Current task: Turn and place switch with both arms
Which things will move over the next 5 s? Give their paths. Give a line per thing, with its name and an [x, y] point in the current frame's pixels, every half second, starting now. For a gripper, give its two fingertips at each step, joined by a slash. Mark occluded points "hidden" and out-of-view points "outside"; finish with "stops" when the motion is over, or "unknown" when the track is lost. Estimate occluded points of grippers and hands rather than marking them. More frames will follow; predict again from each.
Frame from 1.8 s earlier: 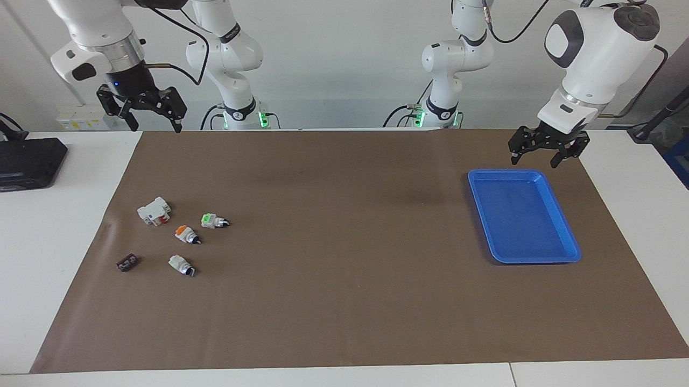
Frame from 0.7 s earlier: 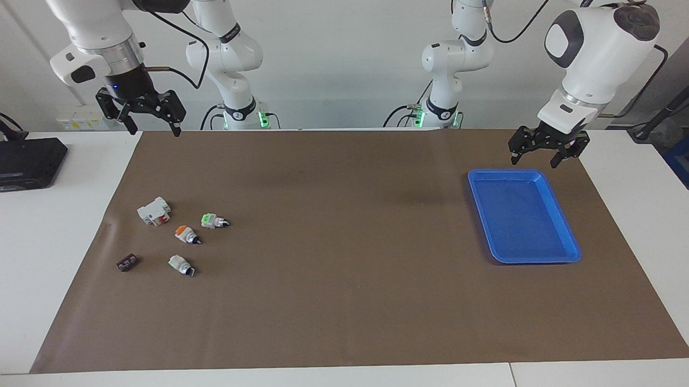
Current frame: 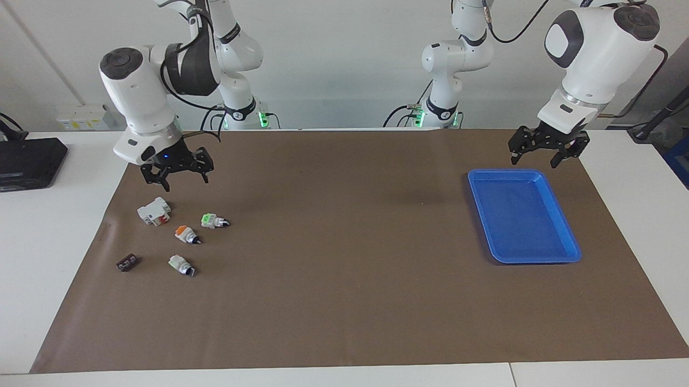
white switch with green and orange blocks and black knob: [214, 221] [214, 221] [214, 221] [214, 221] [215, 221] [222, 218] [270, 209] [326, 202] [378, 192] [391, 183] [395, 182]
robot's left gripper: [516, 162]/[553, 164] [516, 162]/[553, 164] [516, 162]/[553, 164] [516, 162]/[553, 164] [516, 162]/[553, 164] [516, 162]/[553, 164] [516, 162]/[553, 164] [516, 162]/[553, 164] [515, 160]/[552, 163] [499, 159]/[528, 163] [458, 161]/[477, 156]
robot's right gripper: [170, 190]/[206, 182] [193, 229]/[215, 208] [196, 231]/[212, 209] [200, 230]/[214, 211] [204, 229]/[213, 215] [212, 223]/[218, 213] [262, 217]/[267, 206] [328, 215]/[332, 204] [371, 200]/[374, 190] [383, 193]/[386, 183] [386, 191]/[389, 181]

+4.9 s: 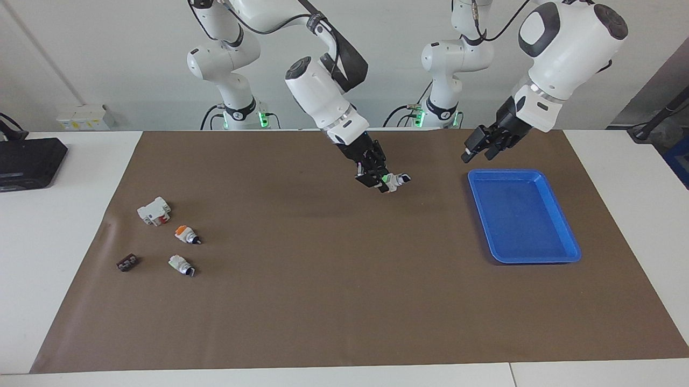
robot's left gripper: [466, 160]/[488, 157] [445, 173]/[456, 161] [423, 189]/[429, 177] [419, 189]/[422, 179] [410, 186]/[412, 176] [409, 185]/[410, 177] [408, 185]/[410, 179] [408, 183]/[408, 180] stops

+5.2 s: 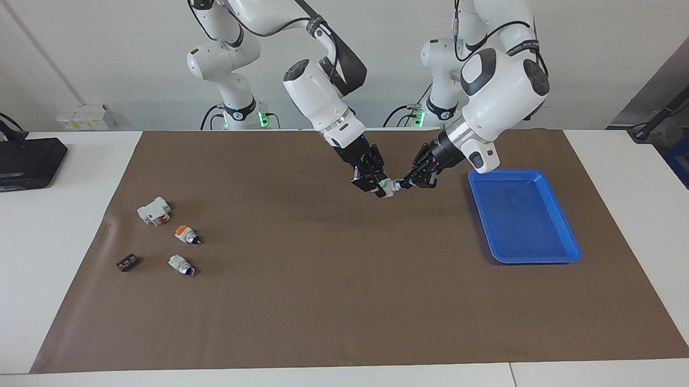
white switch with green and orange blocks and black knob: [392, 186] [392, 187] [393, 187] [395, 187] [396, 187] [405, 196] [445, 210] [518, 216] [540, 209] [550, 203] [544, 202]
robot's left gripper: [406, 186]/[406, 183] [407, 185]/[405, 182] [408, 184]/[406, 181] [410, 183]/[408, 180] [411, 182]/[409, 180] [417, 187]/[415, 185] [459, 201]/[456, 198] [539, 208]/[536, 206] [556, 204]/[554, 201] [567, 197]/[566, 195] [557, 197]/[557, 195]
robot's right gripper: [383, 196]/[387, 186] [384, 196]/[387, 187] [385, 196]/[389, 187] [387, 196]/[390, 186] [388, 196]/[391, 186] [382, 200]/[391, 177] [336, 228]/[354, 204] [223, 259]/[259, 238] [147, 237]/[190, 219] [128, 177]/[171, 171] [110, 140]/[149, 143]

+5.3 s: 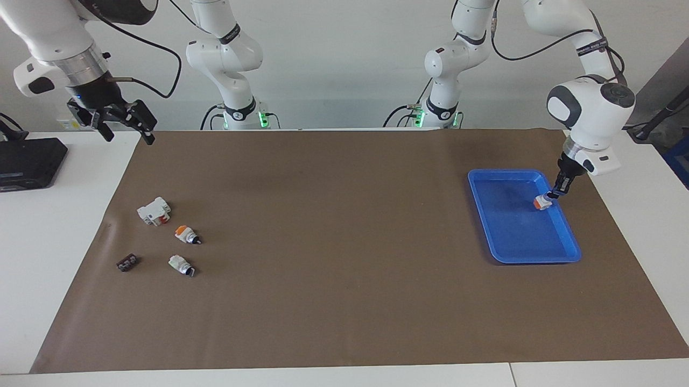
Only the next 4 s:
robot's left gripper: [556, 197]/[557, 195] [557, 195]/[559, 193] [563, 198]/[571, 185] [564, 198]/[576, 184] [520, 188]/[540, 178] [512, 163]/[535, 160] [519, 140]/[543, 138] [516, 142]/[552, 140] [520, 145]/[558, 143]
robot's right gripper: [112, 139]/[150, 142] [117, 135]/[155, 137] [125, 135]/[164, 137] [123, 135]/[162, 137] [122, 135]/[161, 137] [124, 135]/[163, 137] [125, 135]/[164, 137] [125, 136]/[164, 138] [141, 135]/[179, 138]

